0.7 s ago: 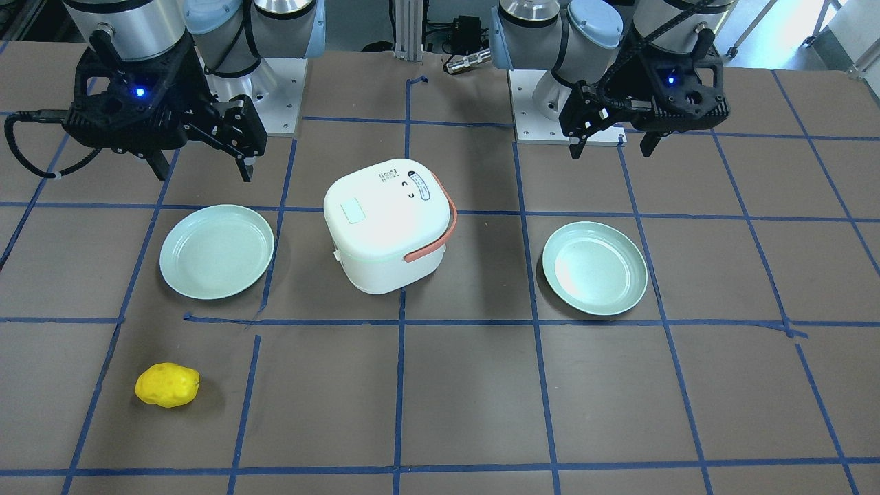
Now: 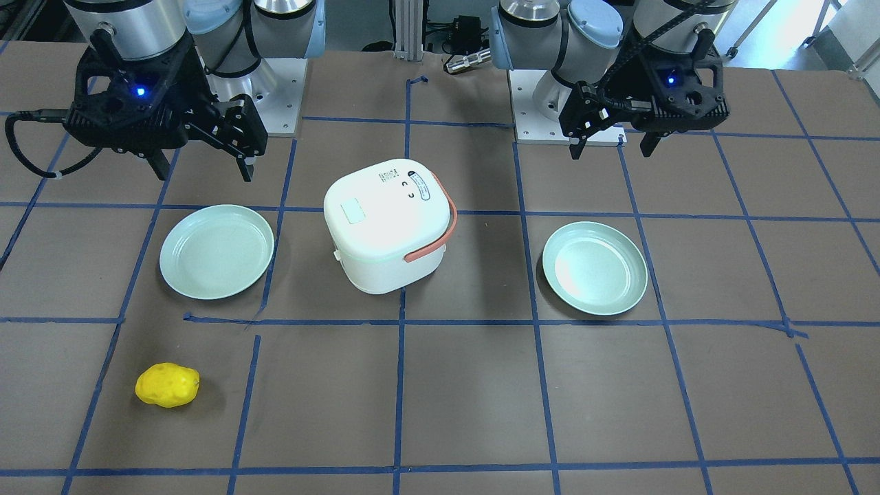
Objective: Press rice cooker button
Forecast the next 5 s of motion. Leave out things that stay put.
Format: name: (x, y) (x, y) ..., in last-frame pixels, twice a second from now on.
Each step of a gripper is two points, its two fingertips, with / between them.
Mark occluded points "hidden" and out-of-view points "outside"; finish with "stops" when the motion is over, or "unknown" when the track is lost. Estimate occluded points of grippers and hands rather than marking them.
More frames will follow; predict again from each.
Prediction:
robot's right gripper: (248, 179)/(175, 175) (250, 179)/(178, 176) (255, 182)/(184, 178) (277, 187)/(207, 185) (323, 204)/(270, 205) (329, 208)/(327, 208) (348, 207)/(348, 207) (352, 208)/(352, 208) stops

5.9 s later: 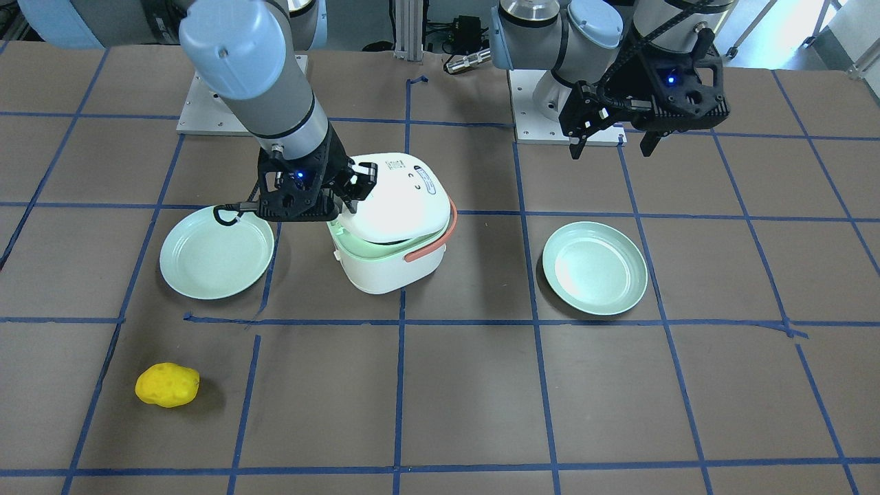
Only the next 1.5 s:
robot's right gripper: (351, 210)/(342, 210) (320, 210)/(264, 203) (259, 217)/(191, 212) (244, 201)/(174, 196)

